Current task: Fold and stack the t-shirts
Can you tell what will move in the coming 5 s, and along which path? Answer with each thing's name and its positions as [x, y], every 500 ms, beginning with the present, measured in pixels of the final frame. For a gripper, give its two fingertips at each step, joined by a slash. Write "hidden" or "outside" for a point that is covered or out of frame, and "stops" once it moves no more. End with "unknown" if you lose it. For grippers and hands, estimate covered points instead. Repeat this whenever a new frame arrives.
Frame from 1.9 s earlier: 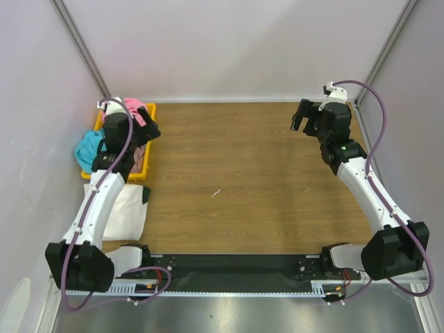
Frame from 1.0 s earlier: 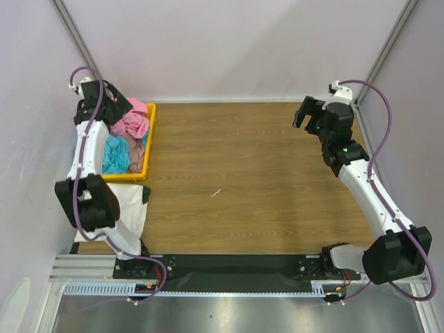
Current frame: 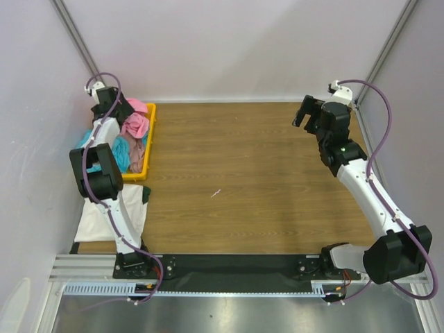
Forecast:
pink t-shirt: [132, 119] [136, 119] [194, 118] [251, 160] [263, 172] [263, 172] [266, 173] [266, 173] [244, 142] [228, 129] [232, 148]
robot's left gripper: [114, 120]/[128, 110] [124, 111]/[124, 111] [183, 66]/[183, 66] [258, 122]/[262, 124] [235, 129]/[256, 134] [218, 155]/[238, 160] [218, 160]/[234, 161] [230, 161]/[230, 161] [192, 113]/[192, 113] [150, 92]/[150, 92] [160, 109]/[160, 109]
robot's right gripper: [299, 112]/[323, 119] [300, 102]/[326, 109] [320, 100]/[344, 112] [325, 116]/[349, 128] [290, 142]/[312, 147] [277, 169]/[277, 169] [287, 157]/[287, 157] [286, 160]/[286, 160] [295, 127]/[295, 127] [301, 117]/[301, 117] [304, 133]/[304, 133]

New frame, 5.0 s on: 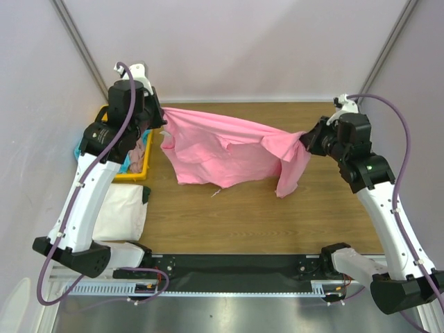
pink t-shirt: [232, 149] [246, 164] [248, 173] [246, 165] [248, 162] [248, 162] [248, 162] [248, 162] [248, 170] stops
robot's left gripper: [161, 110]/[161, 110] [175, 133]/[175, 133] [190, 150]/[190, 150] [194, 132]/[203, 129] [189, 150]/[206, 143] [202, 166]/[215, 160] [208, 165]/[217, 161] [212, 155]/[212, 155] [196, 159]/[196, 159] [199, 167]/[199, 167] [197, 167]/[197, 167]
robot's right gripper: [303, 137]/[303, 137] [312, 148]/[312, 148] [303, 156]/[303, 156] [298, 139]/[298, 139] [301, 135]/[301, 135] [300, 138]/[300, 138] [301, 139]/[301, 139] [301, 141]/[301, 141] [304, 156]/[308, 157] [269, 143]/[287, 138] [263, 148]/[276, 142]

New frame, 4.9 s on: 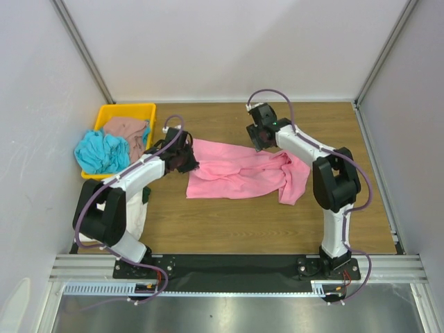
pink t-shirt: [248, 171] [248, 171] [248, 171] [244, 170] [229, 163] [228, 148] [224, 155] [236, 184] [241, 184] [241, 179] [242, 177]
robot's left gripper: [198, 166]/[198, 166] [196, 168]/[196, 168] [195, 169]/[195, 169] [193, 160]/[193, 160] [178, 122]/[178, 122] [146, 102]/[146, 102] [79, 96]/[79, 96] [127, 89]/[127, 89] [175, 114]/[175, 114] [186, 113]/[186, 113] [193, 104]/[193, 104]
robot's right gripper: [262, 146]/[276, 140] [269, 158]/[281, 154] [279, 161]/[281, 161] [291, 148]/[291, 148] [312, 113]/[312, 113] [341, 94]/[341, 94] [384, 106]/[384, 106] [368, 126]/[368, 126] [326, 139]/[326, 139] [314, 129]/[314, 129] [311, 117]/[311, 117]

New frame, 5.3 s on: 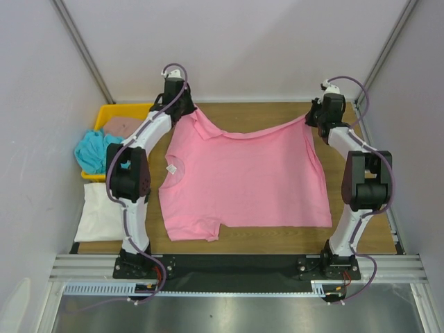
robot's left gripper: [192, 106]/[192, 106] [188, 105]/[188, 105] [193, 120]/[193, 120] [187, 120]/[187, 120] [190, 132]/[190, 132] [185, 139]/[185, 139] [185, 157]/[185, 157] [177, 164]/[190, 153] [170, 147]/[184, 136] [172, 148]/[183, 140] [177, 145]/[178, 145]
robot's right gripper: [308, 116]/[308, 116] [310, 118]/[310, 118] [311, 121]/[311, 121] [315, 126]/[315, 126] [314, 129]/[314, 129] [316, 132]/[316, 132] [317, 135]/[317, 135] [309, 139]/[323, 140] [300, 131]/[316, 139] [256, 136]/[270, 142] [267, 139]/[277, 144]

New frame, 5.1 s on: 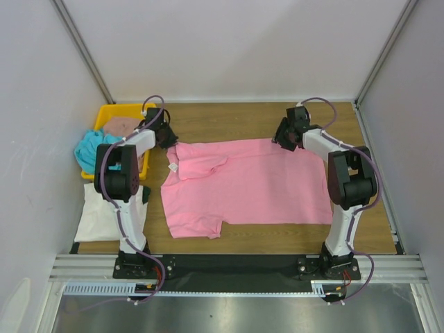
robot's left gripper: [177, 143]/[177, 143] [176, 136]/[176, 136] [172, 130]/[183, 125] [176, 158]/[189, 151] [178, 161]/[187, 157] [183, 160]/[183, 160] stops
robot's right gripper: [274, 141]/[283, 146] [295, 141]/[304, 146] [309, 139]/[319, 143] [314, 148]/[324, 155] [314, 150]/[322, 158] [316, 146]/[321, 155] [316, 141]/[319, 152] [316, 141]/[317, 152] [315, 140]/[316, 153] [315, 146]/[316, 155] [320, 150]/[320, 150]

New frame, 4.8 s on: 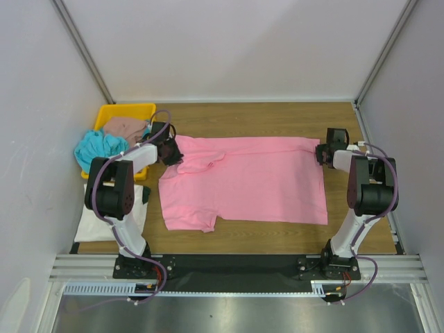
robot's left gripper: [182, 161]/[182, 161] [180, 159]/[180, 159] [175, 162]/[175, 162] [176, 162]/[176, 162] [175, 163]/[175, 163] [173, 162]/[173, 162] [173, 162]/[173, 162] stops

